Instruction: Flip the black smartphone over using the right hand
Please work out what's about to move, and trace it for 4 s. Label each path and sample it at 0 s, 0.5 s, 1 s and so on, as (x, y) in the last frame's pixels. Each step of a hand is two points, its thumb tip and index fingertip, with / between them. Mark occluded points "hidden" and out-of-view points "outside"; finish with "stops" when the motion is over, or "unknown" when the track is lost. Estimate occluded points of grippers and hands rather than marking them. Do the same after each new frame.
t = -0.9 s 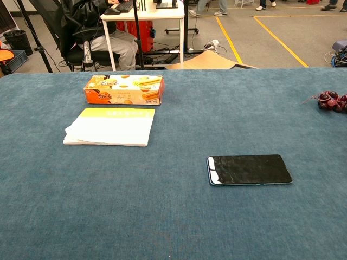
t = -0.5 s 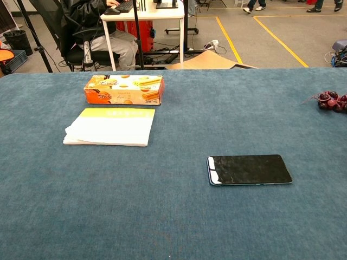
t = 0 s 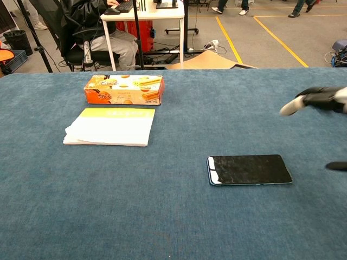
black smartphone with light blue back: (249, 170) (249, 170) (249, 170) (249, 169) (247, 165) (238, 171) (233, 167) stops
five-fingered robot hand: (326, 166)/(281, 113) (280, 180)/(242, 137) (259, 188)/(228, 155) (256, 186)/(227, 157) (253, 181)/(224, 155) (246, 178)/(221, 166) (245, 164)/(224, 158) (242, 139)/(224, 134) (263, 113)/(234, 63)

